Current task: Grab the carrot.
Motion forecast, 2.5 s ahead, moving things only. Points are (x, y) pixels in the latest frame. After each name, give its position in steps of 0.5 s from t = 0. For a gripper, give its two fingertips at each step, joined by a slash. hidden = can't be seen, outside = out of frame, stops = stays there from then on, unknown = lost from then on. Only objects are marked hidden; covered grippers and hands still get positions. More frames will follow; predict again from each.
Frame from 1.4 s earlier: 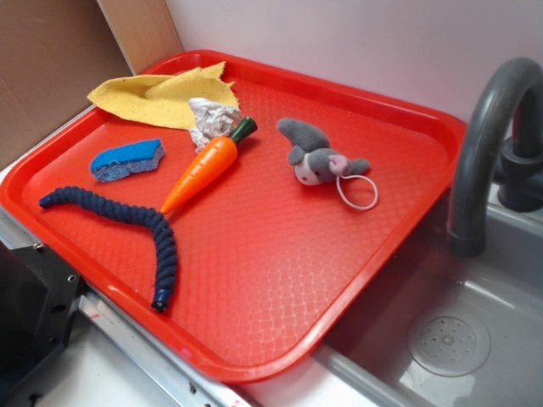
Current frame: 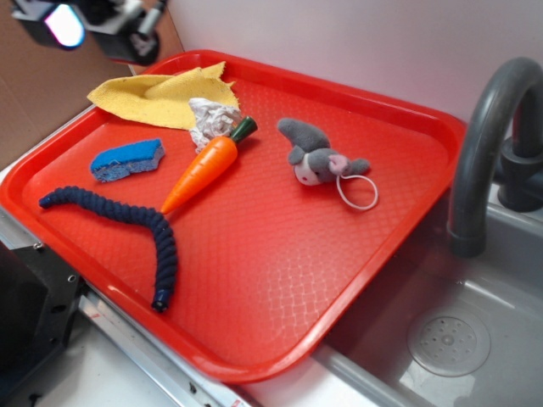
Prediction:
orange toy carrot: (210, 164) (210, 164) (210, 164) (207, 157) (202, 151) (164, 97)
crumpled white paper: (213, 123) (213, 123) (213, 123) hidden (226, 115) (227, 117)
robot's right gripper: (79, 58)/(136, 69) (160, 114)/(209, 131) (178, 152)/(221, 172) (195, 156)/(232, 174) (198, 153)/(226, 169) (163, 97)/(195, 109)

